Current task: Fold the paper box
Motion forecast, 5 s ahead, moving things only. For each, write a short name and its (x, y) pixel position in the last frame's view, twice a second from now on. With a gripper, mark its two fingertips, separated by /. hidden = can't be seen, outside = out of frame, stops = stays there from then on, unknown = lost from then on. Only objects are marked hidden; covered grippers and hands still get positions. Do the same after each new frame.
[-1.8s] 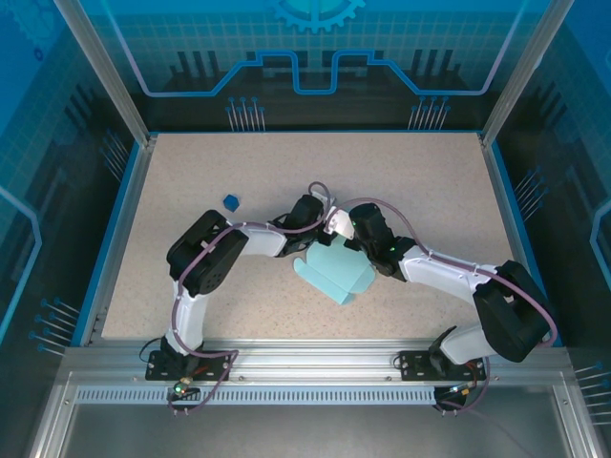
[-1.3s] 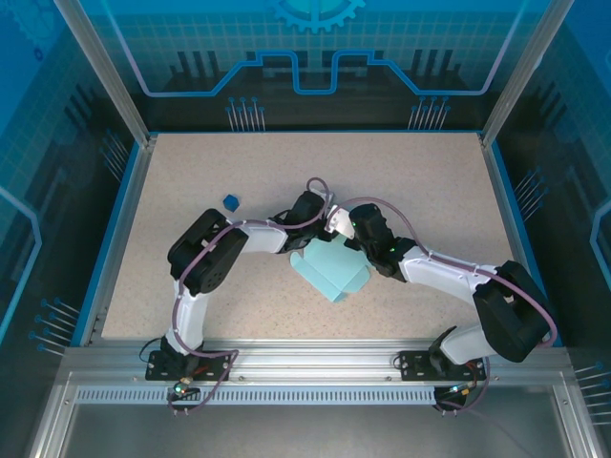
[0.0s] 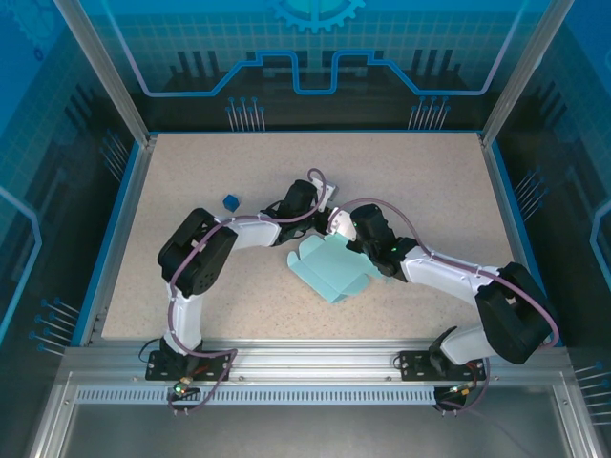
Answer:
light teal paper box: (338, 260) (337, 259) (345, 238) (340, 241) (337, 241) (335, 240) stops
robot's left gripper: (330, 212)/(342, 217) (336, 214)/(341, 216) (325, 205)/(327, 206) (324, 208)/(326, 208) (316, 208)/(318, 209) (313, 209)/(315, 209) stops
robot's right gripper: (356, 221)/(356, 221) (355, 221)/(355, 221) (352, 221)/(352, 221) (356, 222)/(359, 217) (357, 211)/(374, 203) (351, 221)/(367, 215) (350, 217)/(366, 211) (352, 221)/(368, 215) (345, 219)/(358, 216) (355, 232)/(370, 229) (366, 246)/(384, 245)

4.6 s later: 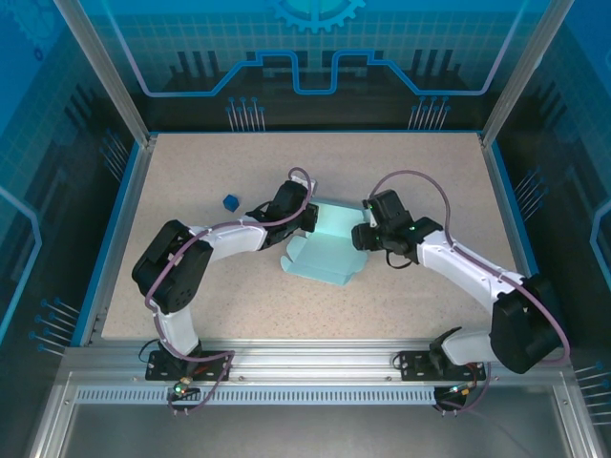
robot's right gripper: (358, 236)/(375, 233) (366, 248)/(384, 247) (360, 242)/(375, 243) (353, 235)/(365, 235) (344, 233)/(354, 233) (353, 232)/(365, 230) (401, 222)/(412, 222) (381, 235)/(391, 235) (363, 232)/(373, 229) (357, 229)/(365, 226) (357, 223)/(366, 220)

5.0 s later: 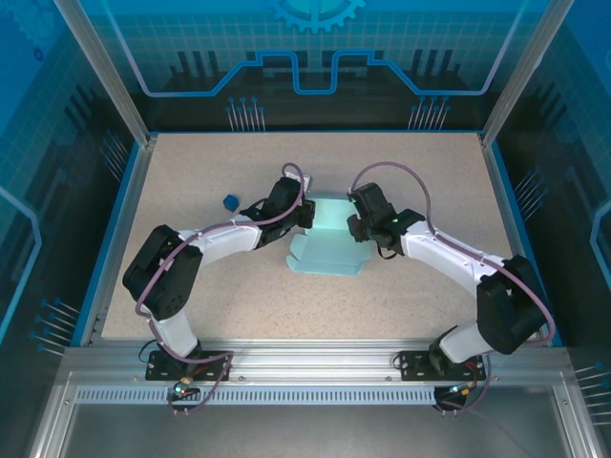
light teal paper box: (330, 235) (334, 234) (339, 234) (334, 235) (336, 234) (334, 234) (325, 243) (313, 248) (309, 249) (314, 248) (315, 248)
robot's left gripper: (309, 206)/(311, 207) (310, 207)/(312, 207) (311, 207)/(313, 208) (312, 208)/(314, 209) (312, 209)/(314, 209) (312, 209)/(314, 209) (309, 212)/(311, 213) (290, 227)/(292, 228) (294, 231)/(295, 232) (295, 226)/(306, 232) (294, 204)/(314, 212)
robot's right gripper: (357, 223)/(366, 219) (366, 216)/(369, 215) (369, 213)/(371, 212) (361, 210)/(371, 207) (366, 204)/(370, 203) (365, 205)/(373, 202) (349, 207)/(368, 203) (373, 227)/(392, 225) (375, 229)/(394, 228) (373, 232)/(392, 231) (350, 239)/(367, 237)

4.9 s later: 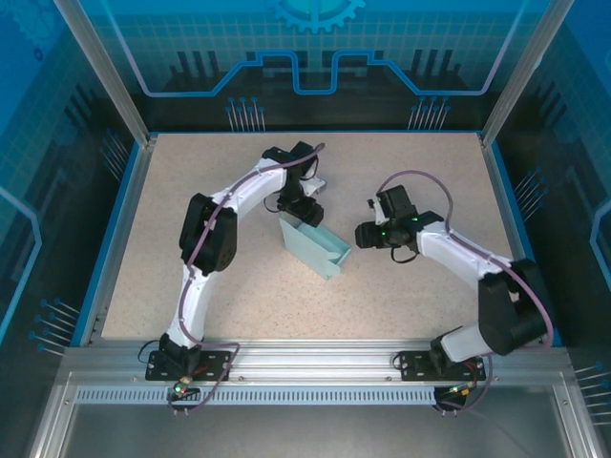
light teal paper box: (315, 248) (314, 249) (307, 250) (308, 250) (322, 243) (316, 234) (312, 223) stops
small blue cube: hidden (231, 202) (231, 202) (231, 202) (231, 202) hidden (231, 203) (231, 203) (236, 204) (240, 205) (243, 204)
robot's left gripper: (296, 215)/(313, 224) (243, 191)/(266, 191) (239, 255)/(256, 250) (274, 248)/(287, 245) (308, 207)/(322, 204) (243, 197)/(262, 192) (215, 202)/(237, 195) (222, 203)/(241, 197) (231, 207)/(248, 203) (232, 204)/(250, 201) (238, 201)/(253, 199)
robot's right gripper: (360, 237)/(378, 236) (330, 242)/(345, 240) (313, 260)/(326, 259) (336, 249)/(350, 250) (347, 276)/(361, 275) (307, 283)/(321, 279) (281, 256)/(295, 252) (288, 256)/(302, 252) (289, 257)/(303, 253) (291, 260)/(304, 256) (295, 264)/(308, 260)

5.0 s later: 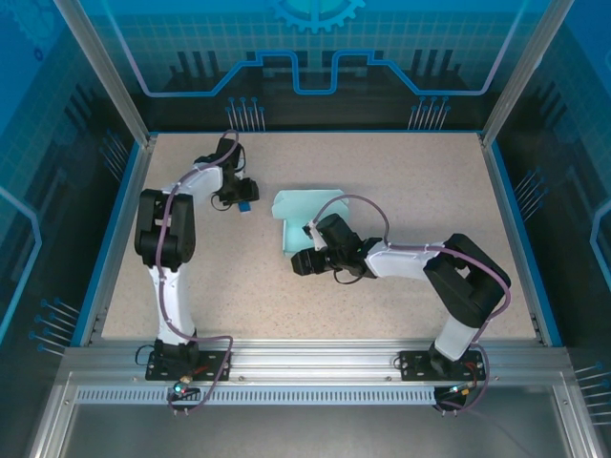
small blue cube: (243, 204) (257, 213) (271, 222) (293, 224) (305, 238) (308, 249) (308, 251) (308, 250) (312, 247) stops
robot's left gripper: (238, 201)/(253, 199) (237, 205)/(246, 203) (266, 217)/(274, 218) (295, 212)/(298, 218) (308, 231)/(309, 240) (311, 242)/(311, 252) (311, 243)/(311, 253) (311, 243)/(312, 253) (311, 238)/(312, 259) (266, 204)/(282, 222) (253, 208)/(273, 218)
robot's right gripper: (295, 264)/(308, 260) (299, 260)/(313, 254) (321, 238)/(334, 230) (314, 238)/(319, 224) (323, 240)/(325, 220) (318, 258)/(316, 238) (317, 258)/(316, 243) (316, 256)/(315, 245) (317, 251)/(317, 243) (321, 248)/(323, 241) (315, 245)/(316, 238)

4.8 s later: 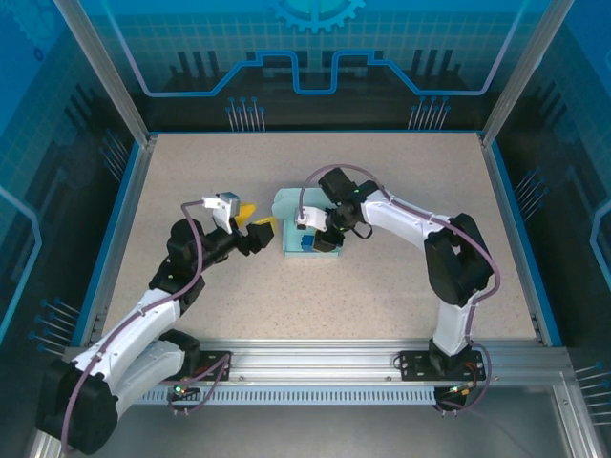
light teal paper box: (311, 222) (311, 222) (311, 222) (311, 222) (311, 222) (311, 222) (311, 222) (311, 221) (308, 219) (312, 214) (315, 209)
small blue cube: (309, 243) (312, 241) (316, 239) (318, 239) (319, 239) (320, 239) (320, 239) (320, 239) (317, 237) (322, 231) (324, 226)
robot's left gripper: (254, 207)/(274, 218) (251, 209)/(271, 219) (250, 211)/(270, 220) (250, 214)/(270, 223) (250, 216)/(272, 220) (248, 204)/(272, 210) (263, 202)/(279, 209) (274, 205)/(280, 208) (276, 205)/(279, 206) (282, 206)/(283, 206) (283, 204)/(283, 204)
robot's right gripper: (316, 246)/(316, 239) (316, 243)/(317, 236) (316, 241)/(317, 229) (318, 242)/(320, 229) (326, 233)/(334, 217) (348, 223)/(361, 210) (342, 214)/(349, 206) (341, 210)/(344, 207) (339, 208)/(340, 207) (344, 199)/(344, 198) (342, 194)/(342, 194)

